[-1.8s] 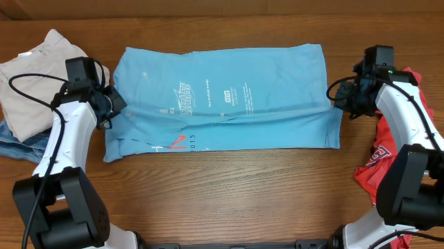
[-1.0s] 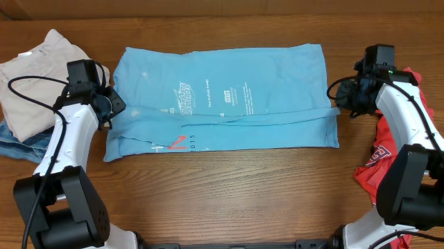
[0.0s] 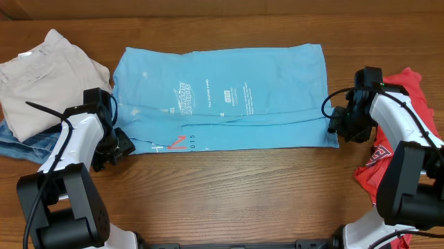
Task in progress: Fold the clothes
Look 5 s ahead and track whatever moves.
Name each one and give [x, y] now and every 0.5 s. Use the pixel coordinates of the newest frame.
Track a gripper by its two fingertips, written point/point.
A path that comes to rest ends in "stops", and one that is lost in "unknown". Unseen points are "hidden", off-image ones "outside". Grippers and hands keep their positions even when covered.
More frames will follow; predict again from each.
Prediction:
light blue printed T-shirt: [223, 101] [223, 101] [223, 101] [223, 101] [221, 104] [220, 107] [223, 113] [223, 123] stops
robot's left gripper: [105, 167]/[125, 155] [101, 166]/[122, 153] [101, 166]/[123, 153] [108, 165]/[123, 155] [95, 160]/[98, 158] [87, 164]/[97, 159] [97, 171]/[97, 171] [92, 182]/[92, 182] [85, 177]/[91, 173] [82, 141]/[101, 130] [97, 70]/[120, 64]
robot's right gripper: [329, 132]/[344, 137] [322, 142]/[338, 149] [328, 146]/[328, 146] [328, 146]/[328, 147] [328, 147]/[328, 147] [328, 150]/[329, 150] [331, 163]/[331, 163] [335, 173]/[335, 173] [335, 166]/[341, 169] [340, 132]/[357, 141] [341, 73]/[368, 81]

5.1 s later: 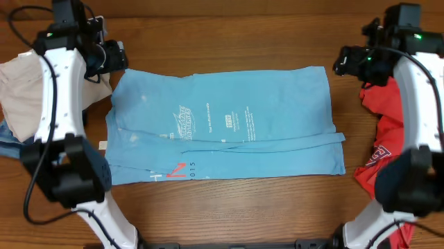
light blue printed T-shirt: [224, 126] [224, 126] [224, 126] [224, 126] [224, 126] [224, 126] [224, 126] [224, 127] [224, 131] [224, 136] [225, 141]
robot's left gripper: [106, 68]/[128, 62] [122, 70]/[142, 64] [123, 68]/[142, 62] [123, 69]/[143, 63] [123, 69]/[143, 63] [125, 63]/[144, 57] [136, 74]/[144, 71] [135, 71]/[135, 71] [127, 85]/[128, 85] [120, 89]/[121, 89] [112, 111]/[112, 111]
robot's right gripper: [332, 70]/[359, 76] [302, 71]/[324, 75] [312, 65]/[329, 70] [318, 69]/[324, 72] [322, 74]/[322, 74] [323, 78]/[323, 78] [323, 79]/[323, 79] [325, 87]/[325, 87] [342, 86]/[342, 86] [353, 99]/[353, 99] [351, 104]/[352, 104]

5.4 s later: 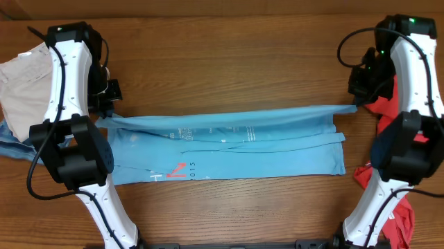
light blue printed T-shirt: [225, 145] [225, 148] [225, 149] [225, 149] [225, 149] [225, 149] [225, 149] [227, 148] [241, 143] [243, 142] [229, 144]
robot's left gripper: [110, 119]/[110, 119] [111, 129]/[111, 129] [115, 143]/[115, 143] [118, 154]/[118, 154] [115, 160]/[131, 157] [120, 147]/[134, 144] [128, 142]/[140, 138] [124, 128]/[137, 122] [124, 127]/[137, 122] [122, 122]/[135, 117] [121, 122]/[135, 117]
robot's right gripper: [354, 106]/[354, 106] [348, 128]/[349, 128] [348, 139]/[350, 140] [347, 139]/[354, 141] [345, 137]/[352, 139] [344, 136]/[352, 138] [340, 141]/[352, 148] [327, 149]/[329, 150] [342, 130]/[343, 131] [352, 114]/[353, 114] [280, 122]/[280, 122]

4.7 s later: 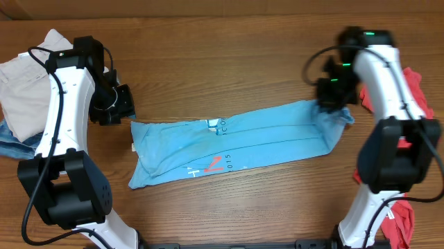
light blue printed T-shirt: [240, 142] [221, 145] [219, 146] stops
robot's right gripper: [319, 113]/[320, 113] [258, 129]/[258, 129] [238, 134]/[238, 134] [240, 133]/[251, 127] [265, 133]/[277, 129] [267, 133]/[267, 133] [222, 141]/[222, 141] [215, 145]/[221, 141] [233, 153]/[240, 149] [242, 166]/[244, 165] [242, 169]/[247, 166]

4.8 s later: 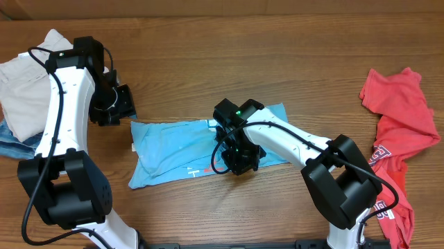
robot's right gripper: [238, 175]/[241, 173] [240, 154]/[248, 150] [234, 158]/[242, 155] [237, 162]/[246, 159] [239, 158]/[249, 154] [238, 160]/[241, 159] [241, 159]/[247, 157] [242, 156]/[242, 156] [222, 166]/[227, 163] [233, 135]/[240, 132] [238, 122]/[245, 120]

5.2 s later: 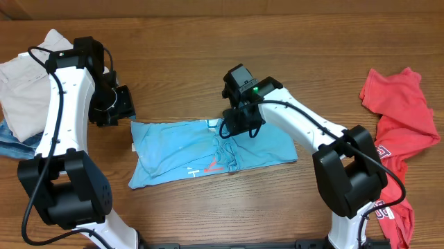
robot's right gripper: [229, 130]/[240, 127] [222, 136]/[231, 132] [226, 136]/[233, 133] [230, 134]/[230, 134] [227, 136]/[231, 134] [229, 138]/[230, 138] [213, 154]/[214, 154] [225, 139]/[232, 134] [231, 121]/[237, 118] [224, 120]/[232, 117] [227, 103]/[241, 97]

